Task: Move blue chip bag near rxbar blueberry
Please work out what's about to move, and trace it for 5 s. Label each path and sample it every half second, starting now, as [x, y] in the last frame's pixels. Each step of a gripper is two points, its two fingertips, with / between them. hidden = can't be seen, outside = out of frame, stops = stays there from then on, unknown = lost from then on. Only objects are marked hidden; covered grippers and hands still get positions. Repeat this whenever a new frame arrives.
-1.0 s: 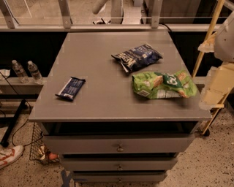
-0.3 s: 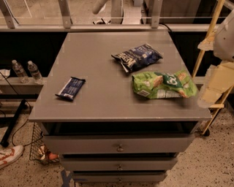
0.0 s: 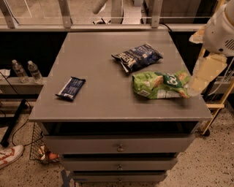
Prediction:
blue chip bag: [137, 58] [137, 58] [137, 58] [137, 58] [137, 58] [138, 58] [138, 57] [138, 55] [137, 50] [116, 44] [97, 46]
robot gripper: [192, 93]/[190, 40] [170, 75]/[167, 29] [148, 63]/[144, 20] [136, 63]/[128, 24] [136, 69]/[122, 34] [137, 71]/[123, 42] [134, 67]/[125, 51] [131, 60]/[126, 53] [129, 48]/[125, 42] [110, 40]/[105, 34] [91, 41]/[85, 35]

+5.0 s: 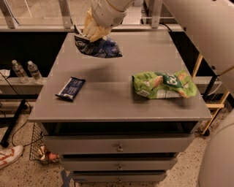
blue chip bag: [97, 46] [96, 51] [98, 64] [94, 66] [89, 65] [86, 64] [84, 65] [83, 66] [82, 67] stops
robot gripper: [91, 41]/[85, 35] [89, 46]/[84, 40] [90, 60]/[85, 53] [85, 64]/[80, 58] [80, 63]/[75, 57] [77, 62]/[72, 56] [75, 63]/[70, 57] [73, 65]/[69, 59] [74, 73]/[64, 56] [85, 78]/[62, 43] [97, 77]/[72, 35]

